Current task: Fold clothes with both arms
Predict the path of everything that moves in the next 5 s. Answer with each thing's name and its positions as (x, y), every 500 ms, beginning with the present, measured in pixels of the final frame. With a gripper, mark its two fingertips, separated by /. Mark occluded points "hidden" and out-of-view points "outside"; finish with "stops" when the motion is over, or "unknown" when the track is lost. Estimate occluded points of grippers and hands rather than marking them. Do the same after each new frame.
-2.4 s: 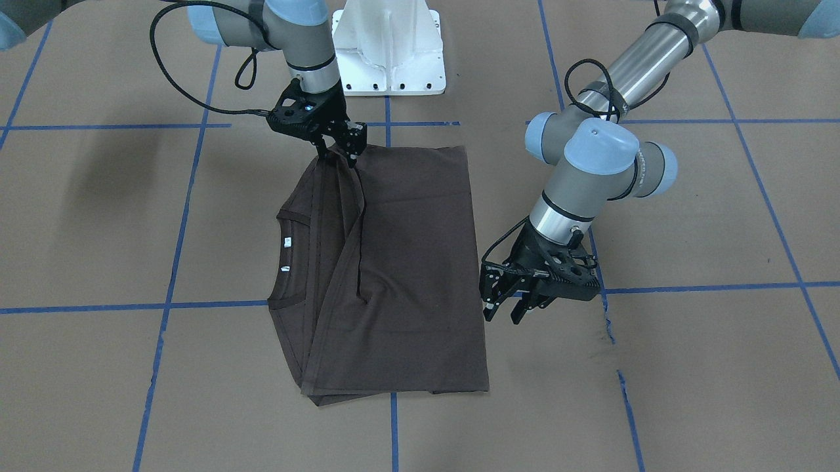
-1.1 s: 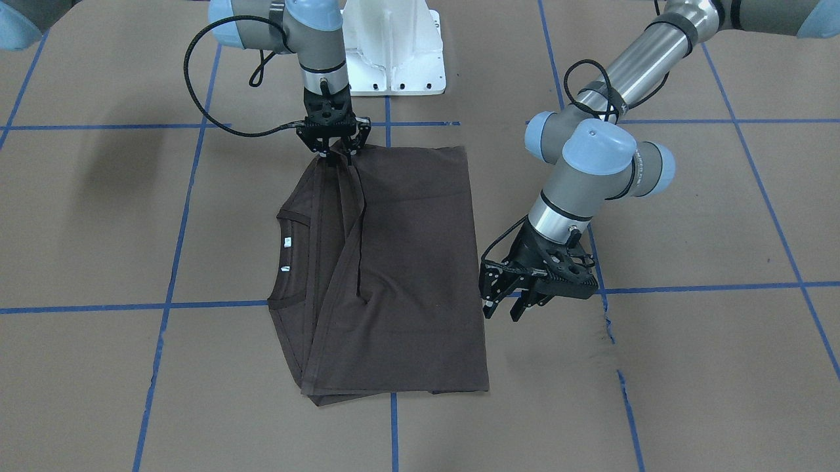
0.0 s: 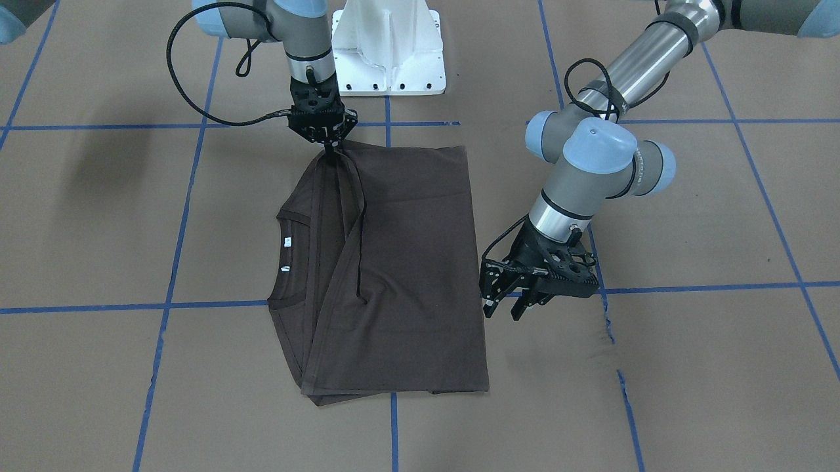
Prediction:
robot's left gripper: (513, 318)/(487, 315) (518, 316)/(493, 313) (520, 315)/(494, 313) (521, 314)/(495, 312) (520, 313)/(495, 311) (519, 311)/(494, 308) (520, 308)/(495, 306) (519, 306)/(495, 304) (517, 303)/(492, 301) stops
robot's right gripper: (331, 156)/(330, 156) (346, 159)/(332, 161) (349, 162)/(331, 165) (346, 160)/(342, 161) (333, 156)/(333, 156) (323, 147)/(323, 147) (324, 144)/(319, 145) (334, 144)/(315, 144) (334, 150)/(319, 145) (329, 158)/(315, 152) (325, 164)/(310, 157)

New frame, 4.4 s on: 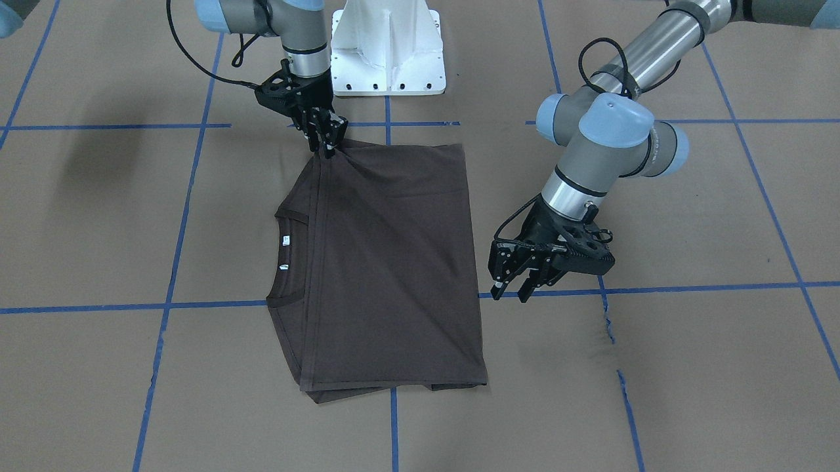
dark brown T-shirt: (382, 269) (382, 269) (382, 269) (382, 269) (382, 268) (382, 267) (382, 266) (382, 266) (382, 266) (382, 266) (385, 251)
robot's left gripper: (520, 300)/(495, 298) (520, 299)/(495, 296) (520, 297)/(495, 294) (519, 294)/(494, 291) (523, 287)/(499, 284) (489, 215)/(468, 213) (457, 158)/(439, 159) (461, 150)/(443, 152) stops

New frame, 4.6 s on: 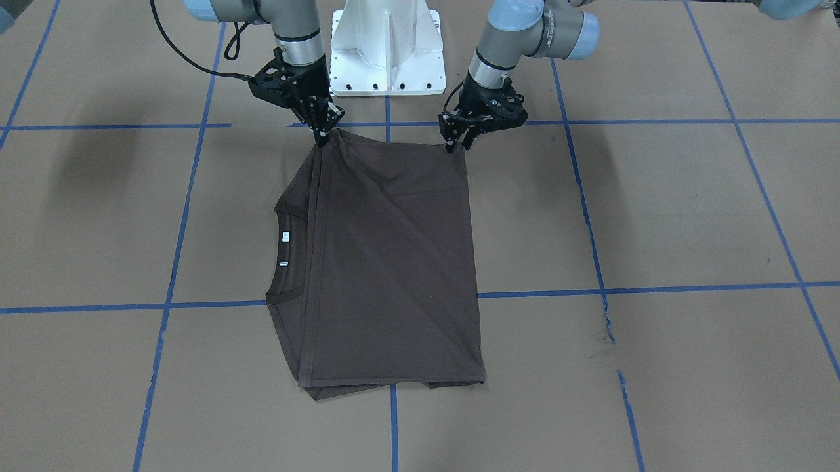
dark brown T-shirt: (382, 266) (385, 249) (388, 231) (391, 215) (389, 216) (390, 235) (394, 266) (395, 274) stops
robot's left gripper: (463, 150)/(447, 153) (458, 151)/(451, 152) (463, 118)/(462, 118) (460, 85)/(459, 85) (455, 93)/(454, 93) (470, 157)/(469, 157) (486, 235)/(485, 235) (516, 334)/(509, 335) (534, 336)/(490, 340) (627, 307)/(577, 296) (776, 261)/(724, 240)
robot's right gripper: (323, 145)/(322, 145) (323, 145)/(322, 144) (321, 137)/(320, 137) (309, 110)/(308, 109) (309, 105)/(309, 105) (317, 162)/(316, 161) (329, 241)/(329, 241) (338, 353)/(328, 344) (318, 381)/(280, 352) (172, 349)/(133, 329) outside

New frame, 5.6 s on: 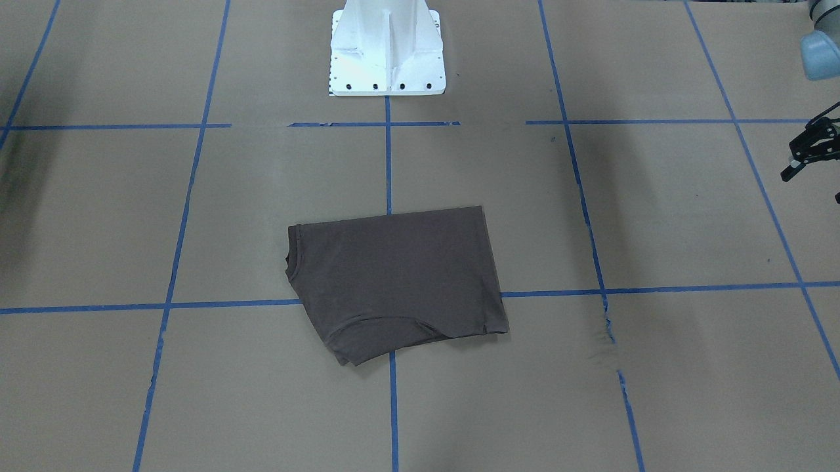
robot's left gripper: (832, 201)/(782, 180) outside/(803, 172) outside outside outside outside outside outside stops

